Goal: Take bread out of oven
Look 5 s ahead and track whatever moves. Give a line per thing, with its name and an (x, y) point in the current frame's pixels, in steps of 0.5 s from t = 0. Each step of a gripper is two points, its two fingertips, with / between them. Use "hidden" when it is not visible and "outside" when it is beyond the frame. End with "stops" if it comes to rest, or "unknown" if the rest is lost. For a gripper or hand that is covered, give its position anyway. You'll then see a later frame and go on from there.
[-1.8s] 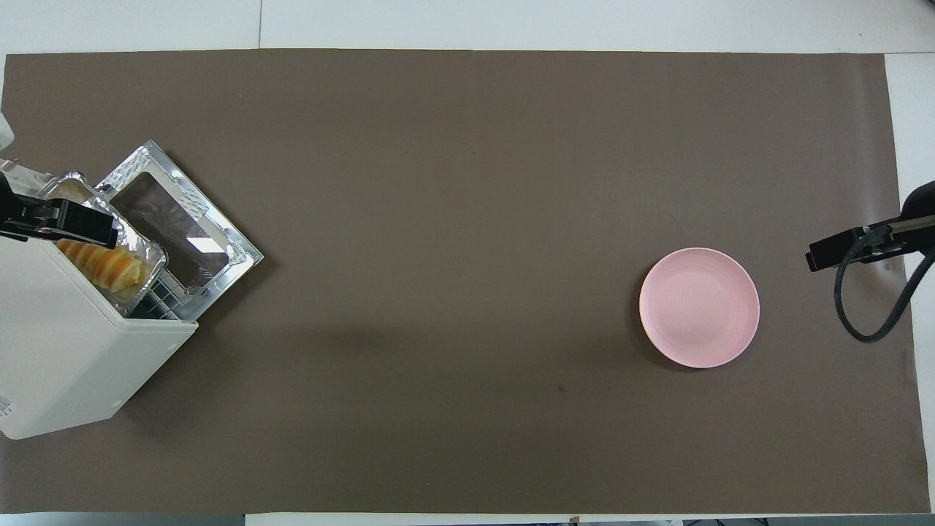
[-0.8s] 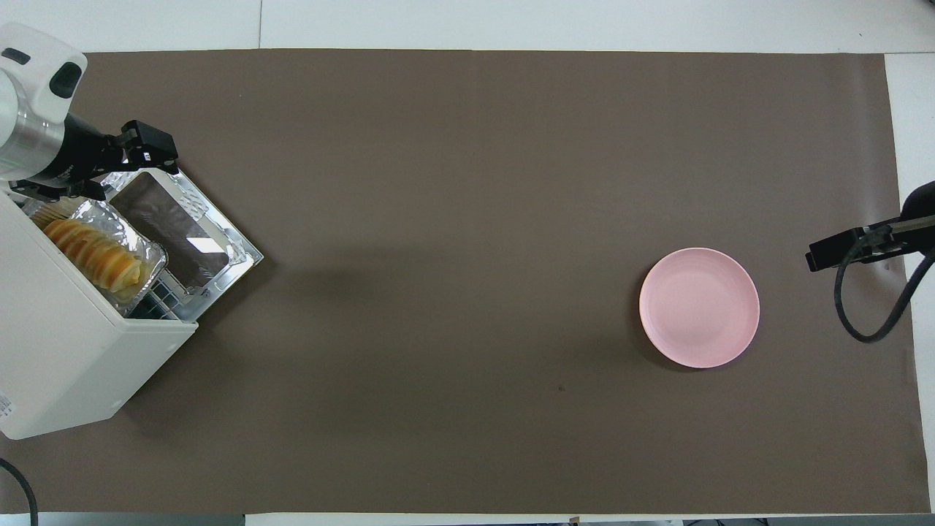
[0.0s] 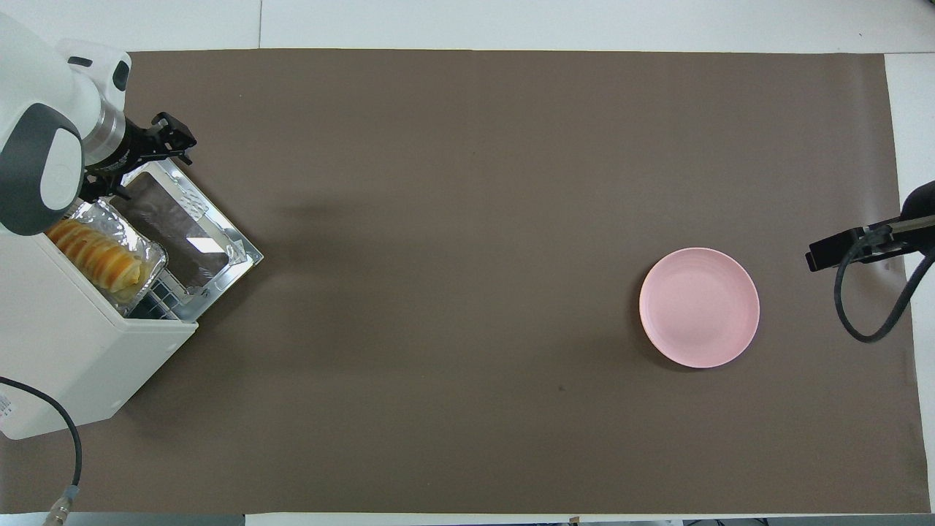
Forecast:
aluminium foil tray: (96, 251) (96, 251) (96, 251) (202, 227) (326, 212) (396, 229) (405, 232) stops
golden ridged bread loaf: (93, 253) (93, 253) (93, 253) hidden hidden (390, 225) (399, 228) stops
robot's left gripper: (177, 158)/(120, 191) (158, 180)/(108, 214) (142, 194)/(114, 215) (164, 179)/(163, 180) (369, 192)/(368, 192) (438, 221)/(437, 221) (424, 185)/(383, 183) (178, 205)/(98, 212) (111, 255)/(24, 260) stops
robot's right gripper: (891, 246)/(815, 261) (891, 246)/(815, 261) (891, 246)/(815, 261) (891, 246)/(815, 261) (891, 246)/(815, 261) (891, 246)/(815, 261) (885, 247)/(810, 263) (863, 231)/(784, 239) (686, 213)/(617, 208) (533, 215)/(474, 206) (496, 202)/(442, 192)

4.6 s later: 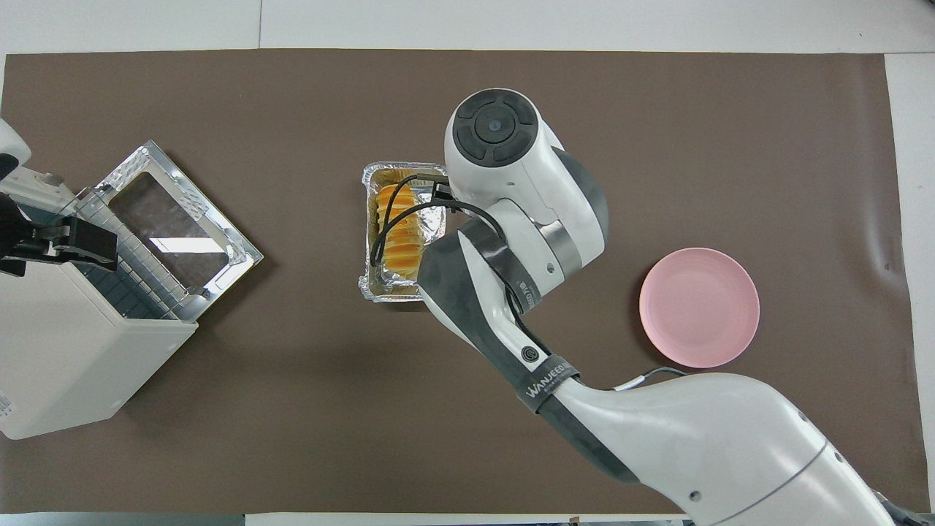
aluminium foil tray: (405, 232) (405, 232) (405, 232) (406, 232) (408, 230) (482, 175) (597, 136) (662, 131) stops
golden ridged bread loaf: (399, 228) (399, 228) (399, 229) (400, 229) (404, 227) (478, 173) (587, 136) (648, 132) stops
robot's right gripper: (514, 215)/(457, 205) (493, 202)/(439, 192) (481, 210)/(430, 202) (471, 209)/(441, 205) (451, 200)/(450, 200) (502, 150)/(501, 150) (661, 96)/(660, 96) (707, 101)/(706, 100) (704, 97)/(699, 97) (734, 99)/(687, 100) (699, 103)/(644, 107)

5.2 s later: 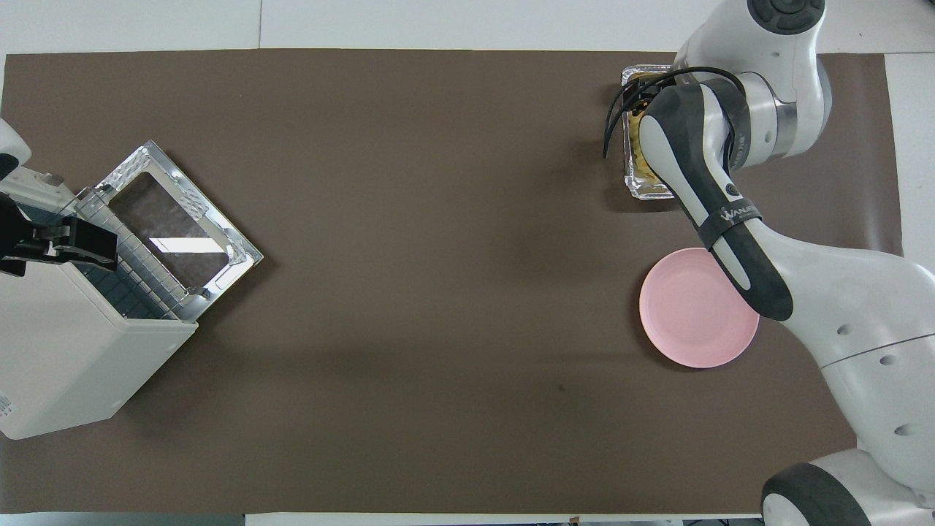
golden ridged bread loaf: (650, 133) (650, 133) (650, 133) (651, 133) (668, 132) (699, 151) (693, 237) (690, 290) (686, 299) stops
robot's right gripper: (691, 105)/(637, 110) (689, 112)/(636, 117) (679, 121)/(634, 123) (653, 126)/(644, 126) (670, 125)/(666, 125) (709, 152)/(703, 152) (689, 259)/(684, 259) (693, 293)/(688, 293) (709, 297)/(676, 297) (781, 250)/(712, 250) (911, 221)/(824, 236)

